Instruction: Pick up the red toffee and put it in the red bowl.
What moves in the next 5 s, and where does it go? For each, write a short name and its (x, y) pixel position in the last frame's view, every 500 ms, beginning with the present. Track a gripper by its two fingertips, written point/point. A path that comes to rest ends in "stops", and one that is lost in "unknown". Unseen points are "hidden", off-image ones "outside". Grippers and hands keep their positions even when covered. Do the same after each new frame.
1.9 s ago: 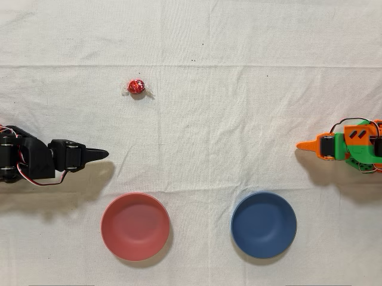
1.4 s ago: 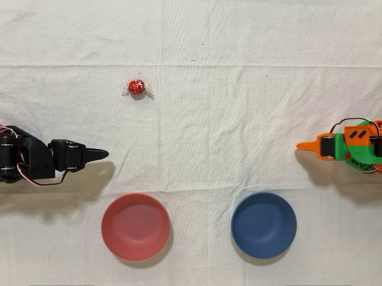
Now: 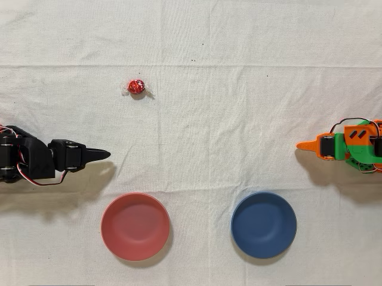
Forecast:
gripper: (106, 153)/(108, 153) (106, 154)/(106, 154) (103, 155)/(103, 155) (100, 135)/(100, 135) (107, 110)/(107, 110) (117, 99)/(117, 99) (121, 89)/(121, 89) (126, 79)/(126, 79) (125, 81)/(126, 80) (123, 90)/(138, 68) (128, 96)/(144, 74)

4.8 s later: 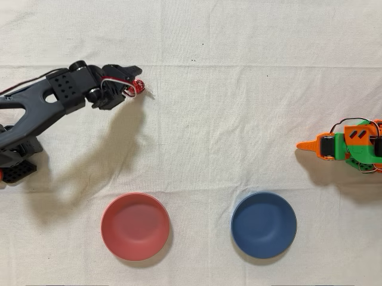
red wrapped toffee: (137, 87) (137, 87) (137, 87) (136, 88) (136, 88) (137, 88) (138, 88) (136, 91) (134, 94) (131, 106) (128, 127)
gripper: (125, 94)/(141, 72) (133, 97)/(148, 76) (132, 100)/(148, 80) (133, 94)/(149, 74) (131, 92)/(146, 73) (132, 93)/(146, 74) (133, 93)/(144, 77) (135, 98)/(142, 89) (133, 99)/(139, 91) (129, 105)/(135, 97) (128, 129)/(135, 120)

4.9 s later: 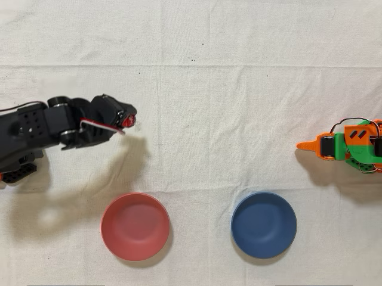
red wrapped toffee: (128, 120) (129, 157) (125, 194) (121, 225) (130, 230) (131, 235) (141, 224) (148, 217) stops
gripper: (128, 122)/(134, 113) (128, 158)/(137, 151) (124, 195)/(134, 192) (122, 225)/(132, 225) (130, 231)/(140, 232) (131, 236)/(141, 237) (131, 235)/(150, 237) (130, 235)/(153, 237) (128, 236)/(141, 237) (124, 232)/(124, 232) (130, 199)/(130, 199)

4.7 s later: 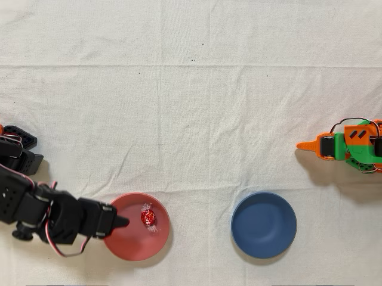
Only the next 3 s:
gripper: (128, 221)/(128, 221) (125, 179)/(125, 179) (112, 151)/(112, 151) (108, 151)/(108, 151) stops

